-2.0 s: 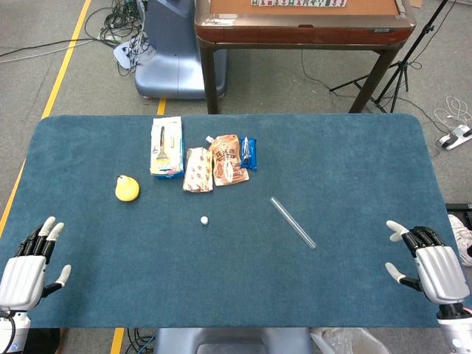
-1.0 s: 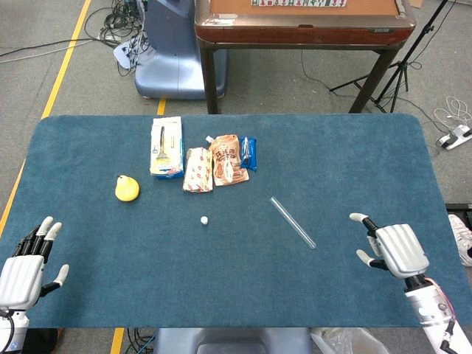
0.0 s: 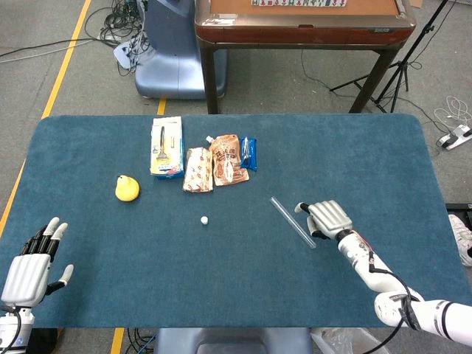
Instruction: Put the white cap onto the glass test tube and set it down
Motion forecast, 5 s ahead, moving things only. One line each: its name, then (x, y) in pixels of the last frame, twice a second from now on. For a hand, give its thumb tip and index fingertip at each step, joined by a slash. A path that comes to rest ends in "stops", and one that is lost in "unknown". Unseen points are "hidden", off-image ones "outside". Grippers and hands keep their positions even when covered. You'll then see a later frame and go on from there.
glass test tube: (294, 223) (293, 223) (288, 225) (276, 233) (275, 235) (275, 234) (277, 230) (277, 225) stops
left robot hand: (72, 266)/(66, 224) (72, 267)/(66, 226) (72, 267)/(67, 226) (70, 269)/(64, 227) (69, 270)/(63, 228) (69, 271)/(63, 229) (70, 271)/(64, 229) (68, 270)/(63, 229) (65, 271)/(59, 229) stops
right robot hand: (309, 218)/(296, 211) (303, 214)/(292, 207) (290, 218)/(280, 212) (274, 231)/(263, 223) (282, 242)/(269, 219) (286, 242)/(274, 215) (289, 236)/(280, 207) (285, 233)/(275, 208) (273, 232)/(268, 220) stops

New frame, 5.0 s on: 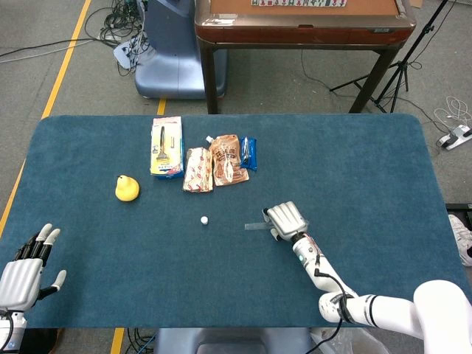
glass test tube: (277, 225) (277, 225) (275, 223) (277, 217) (292, 203) (305, 201) (311, 201) (315, 203) (319, 204) stops
left robot hand: (64, 271)/(58, 230) (63, 271)/(58, 230) (63, 271)/(58, 229) (69, 265)/(66, 223) (101, 244)/(106, 201) (156, 233)/(166, 207) (188, 229)/(199, 211) (200, 228)/(207, 213) (203, 226)/(209, 212) (204, 226)/(207, 215) (203, 224)/(206, 215)
right robot hand: (272, 230)/(267, 220) (271, 230)/(266, 221) (271, 229)/(267, 221) (271, 223)/(267, 215) (286, 209)/(282, 201) (299, 208)/(295, 200) (304, 209)/(300, 200) (308, 210)/(304, 201) (311, 211)/(307, 203) stops

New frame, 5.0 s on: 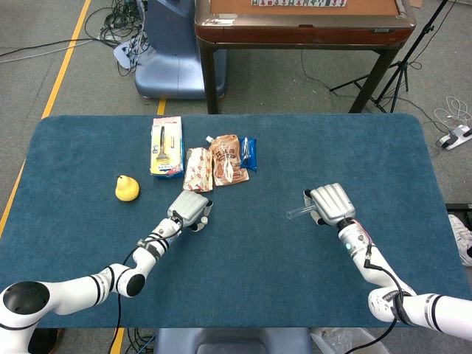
glass test tube: (319, 206) (320, 207) (314, 206) (288, 205) (262, 202) (254, 201) (251, 201) (251, 199) (253, 200) stops
small white cap: (204, 221) (205, 220) (199, 210) (190, 195) (195, 194) (208, 198) (214, 198) (217, 198) (220, 200) (222, 201) (224, 203)
left robot hand: (203, 224)/(206, 215) (204, 223)/(206, 215) (198, 215)/(200, 205) (188, 201)/(189, 189) (193, 199)/(194, 187) (206, 204)/(207, 192) (212, 204)/(213, 191) (215, 204)/(216, 192) (218, 206)/(220, 194) (220, 207)/(222, 195) (222, 209)/(224, 197)
right robot hand: (312, 212)/(308, 205) (312, 213)/(308, 205) (304, 213)/(300, 205) (275, 212)/(272, 204) (246, 208)/(242, 201) (236, 206)/(232, 198) stops

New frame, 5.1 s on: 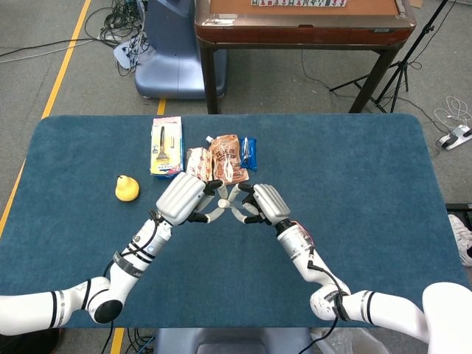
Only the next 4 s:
glass test tube: (254, 202) (254, 202) (253, 203) (236, 204) (224, 212) (226, 218) stops
small white cap: (224, 204) (225, 204) (222, 205) (204, 211) (192, 225) (195, 226) (197, 232) stops
left robot hand: (223, 209)/(224, 197) (222, 209)/(225, 195) (203, 202)/(213, 158) (170, 193)/(178, 152) (157, 193)/(164, 153) (157, 198)/(164, 157) (152, 197)/(158, 156) (105, 199)/(103, 158) (67, 231)/(59, 189)
right robot hand: (233, 209)/(230, 200) (233, 209)/(230, 201) (238, 209)/(235, 200) (230, 211)/(226, 202) (219, 219)/(214, 211) (221, 224)/(218, 217) (226, 229)/(216, 200) (291, 198)/(290, 184) (360, 226)/(359, 214)

